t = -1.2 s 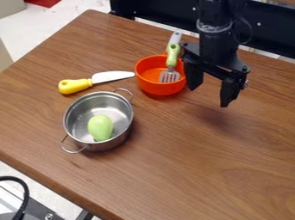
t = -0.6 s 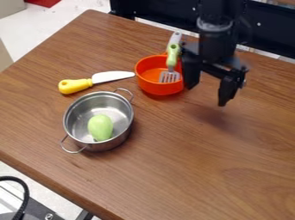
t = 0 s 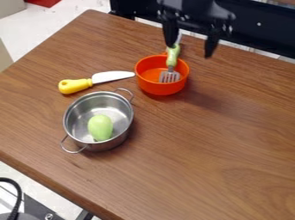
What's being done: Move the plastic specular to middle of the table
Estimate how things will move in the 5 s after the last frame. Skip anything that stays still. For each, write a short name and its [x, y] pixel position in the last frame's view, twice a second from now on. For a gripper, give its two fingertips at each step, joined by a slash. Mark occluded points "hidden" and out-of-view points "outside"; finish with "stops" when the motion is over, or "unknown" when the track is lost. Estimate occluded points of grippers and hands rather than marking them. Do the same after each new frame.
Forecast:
green-handled spatula: [171, 64] [171, 64] [171, 64] [171, 64] [171, 64] [172, 63] [174, 62] [174, 60] [173, 58] [173, 53] [189, 52]
black robot gripper: [171, 46]/[207, 57] [156, 44]/[192, 51] [155, 48]/[189, 52] [158, 50]/[192, 54] [160, 54]/[192, 58] [164, 58]/[189, 62] [169, 61]/[183, 63] [169, 58]/[184, 61] [170, 56]/[184, 58] [172, 49]/[185, 53] [194, 46]/[204, 53]

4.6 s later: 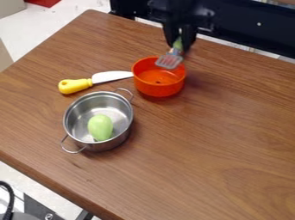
green-handled spatula: [173, 51] [191, 54] [197, 67] [204, 80] [206, 95] [207, 111] [205, 126] [203, 140] [201, 147] stops
black robot gripper: [172, 47]/[186, 51] [196, 49]/[204, 57] [208, 66]/[206, 73] [220, 83]/[208, 89] [220, 103]/[202, 104] [216, 124]/[195, 120] [212, 142]/[192, 137] [210, 157]/[188, 150] [222, 159]/[179, 145] [233, 150]/[188, 140] [255, 120]/[208, 118]

